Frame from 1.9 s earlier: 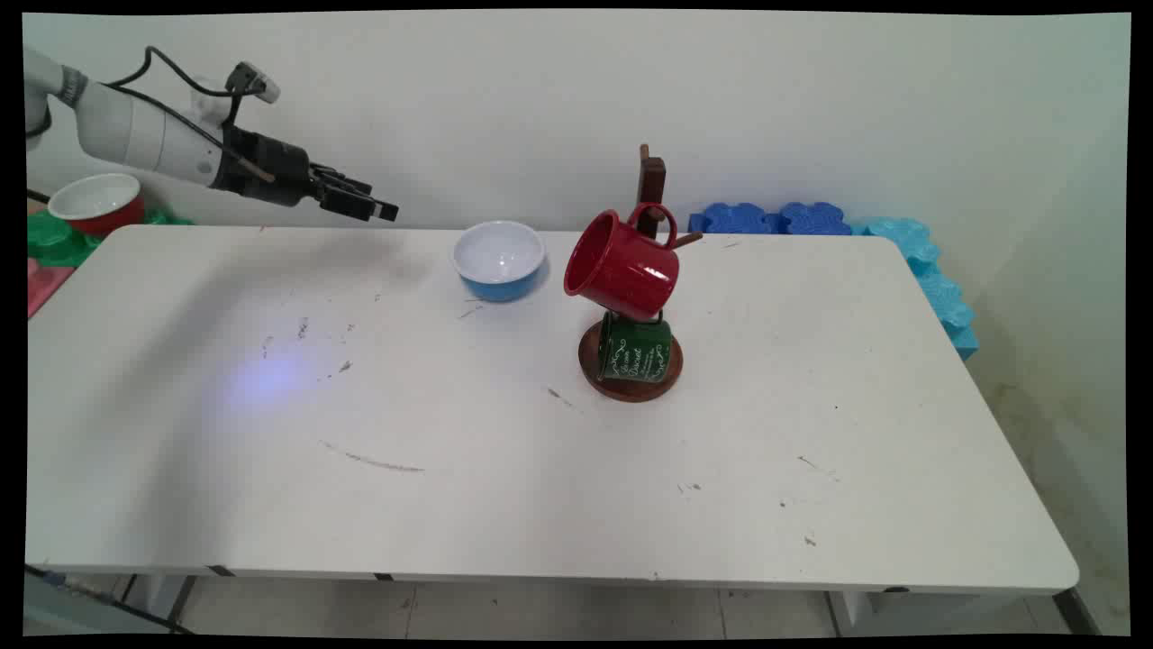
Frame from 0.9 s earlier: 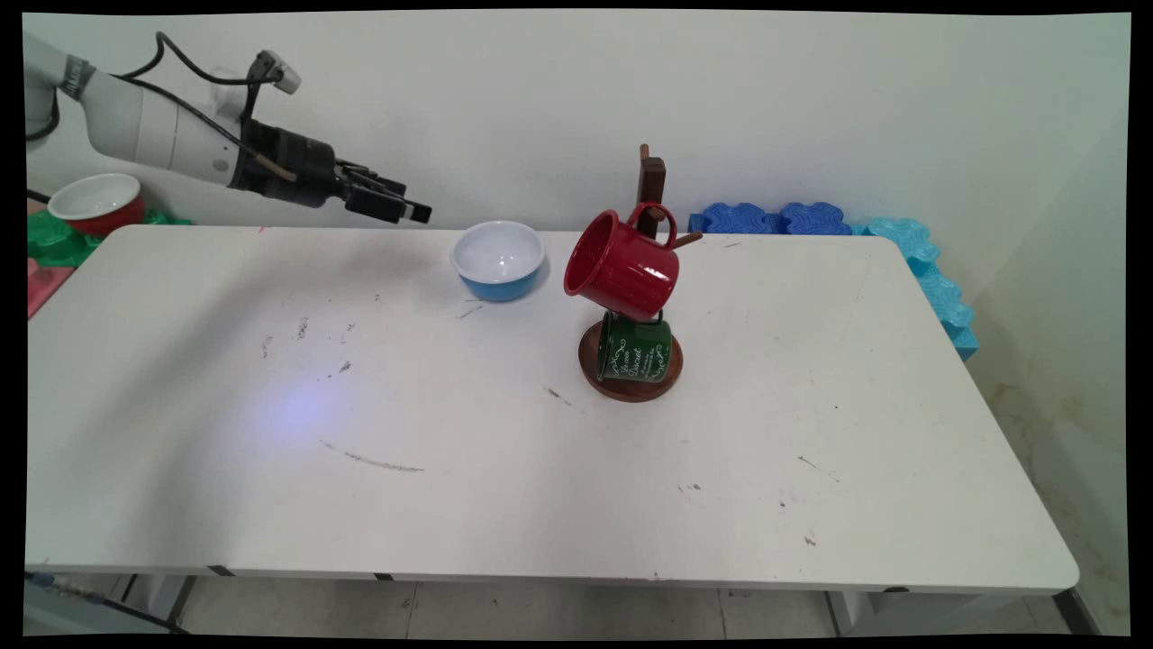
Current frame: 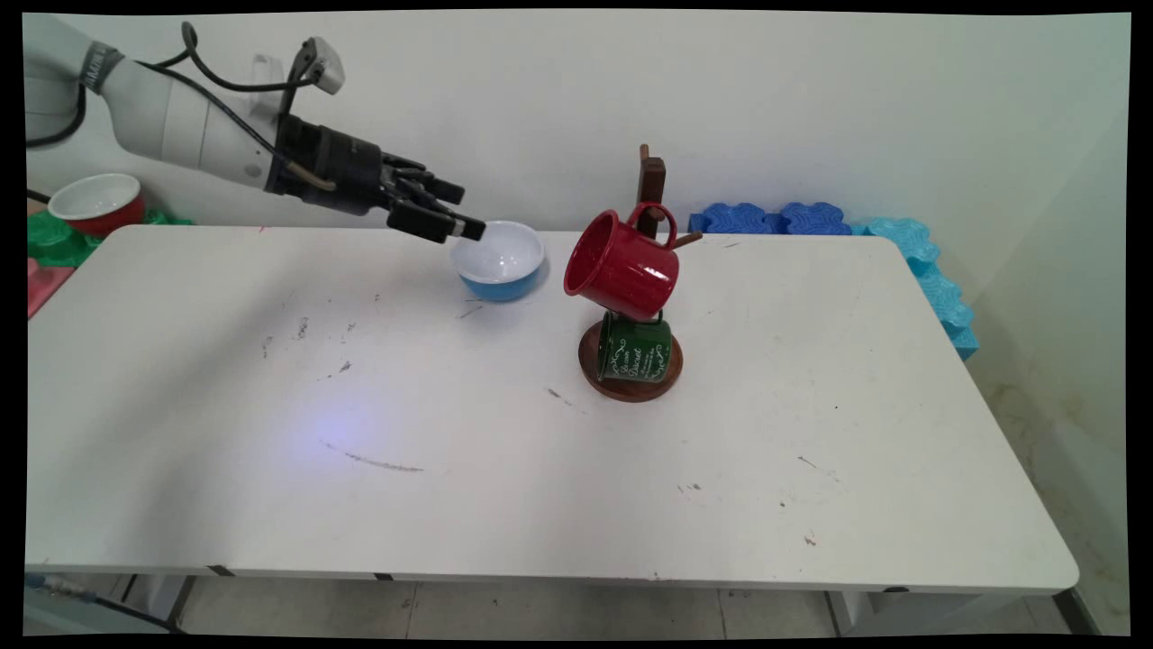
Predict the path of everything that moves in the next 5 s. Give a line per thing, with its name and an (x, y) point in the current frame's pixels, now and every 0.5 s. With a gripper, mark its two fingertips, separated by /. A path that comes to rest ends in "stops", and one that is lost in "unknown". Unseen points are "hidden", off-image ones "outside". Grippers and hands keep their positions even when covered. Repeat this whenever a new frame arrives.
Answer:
black robot gripper: (483, 231)/(463, 195) (516, 256)/(500, 210) (550, 276)/(537, 222) (582, 285)/(569, 231) (612, 295)/(599, 242) (633, 302)/(620, 253) (645, 300)/(629, 259) (654, 301)/(635, 264) (662, 299)/(641, 267) stops

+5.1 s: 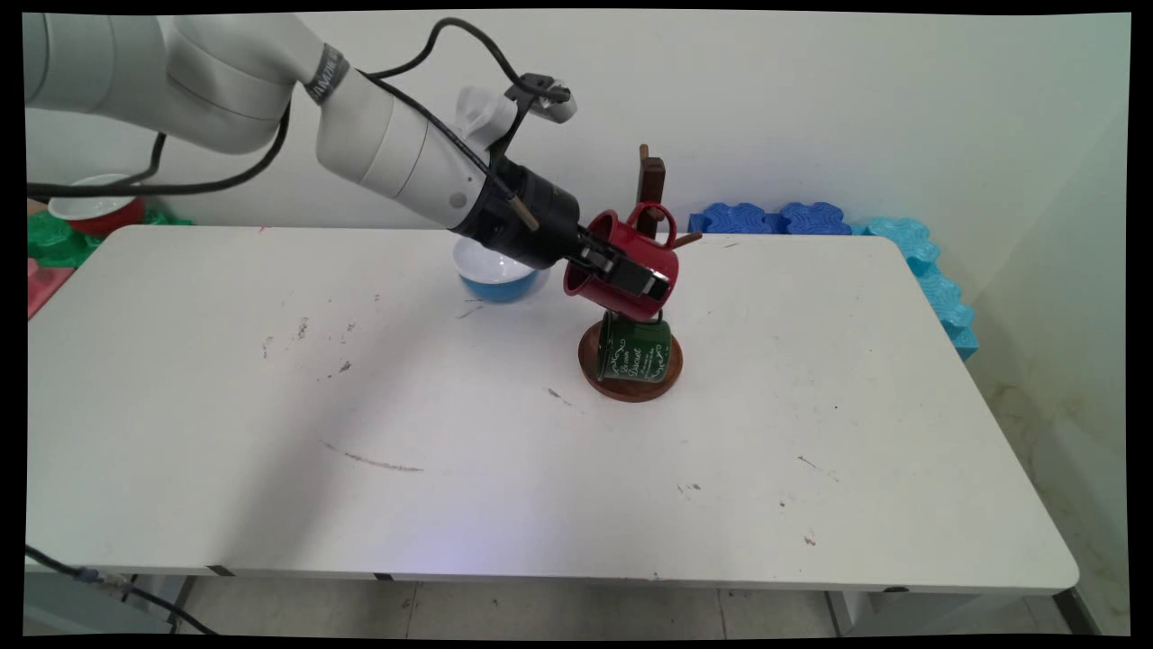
red mug: (623, 263) (617, 259) (618, 259) (619, 259) (628, 258) (640, 257) (649, 264) (649, 274) (626, 285) (580, 293) (532, 291)
black robot gripper: (667, 292)/(649, 269) (659, 288)/(646, 269) (658, 287)/(646, 269) (659, 287)/(647, 270) (670, 285)/(656, 267) (683, 285)/(667, 266) (693, 293)/(676, 273) (693, 304)/(678, 283) (666, 320)/(655, 295) (614, 333)/(610, 302) (559, 333)/(561, 300)

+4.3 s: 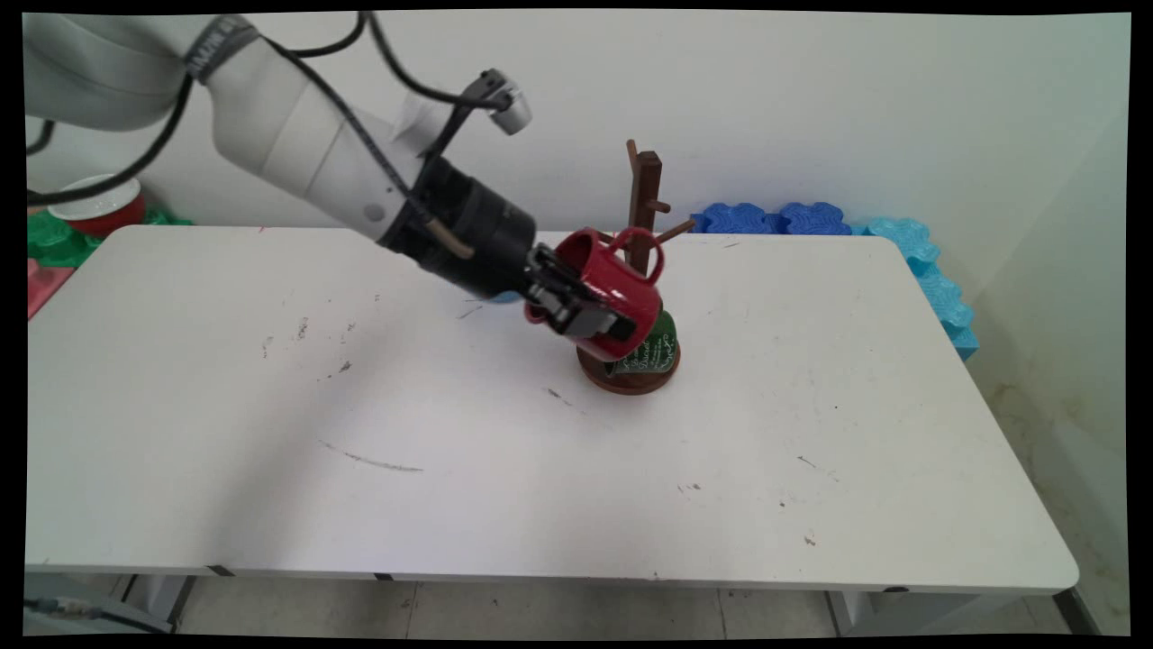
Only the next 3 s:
red mug: (596, 294) (548, 291) (501, 289) (454, 286) (424, 281) (403, 284) (395, 290)
black robot gripper: (632, 334)/(627, 303) (577, 333)/(577, 301) (522, 332)/(527, 299) (468, 331)/(479, 297) (435, 322)/(447, 290) (411, 323)/(424, 293) (400, 328)/(414, 299)

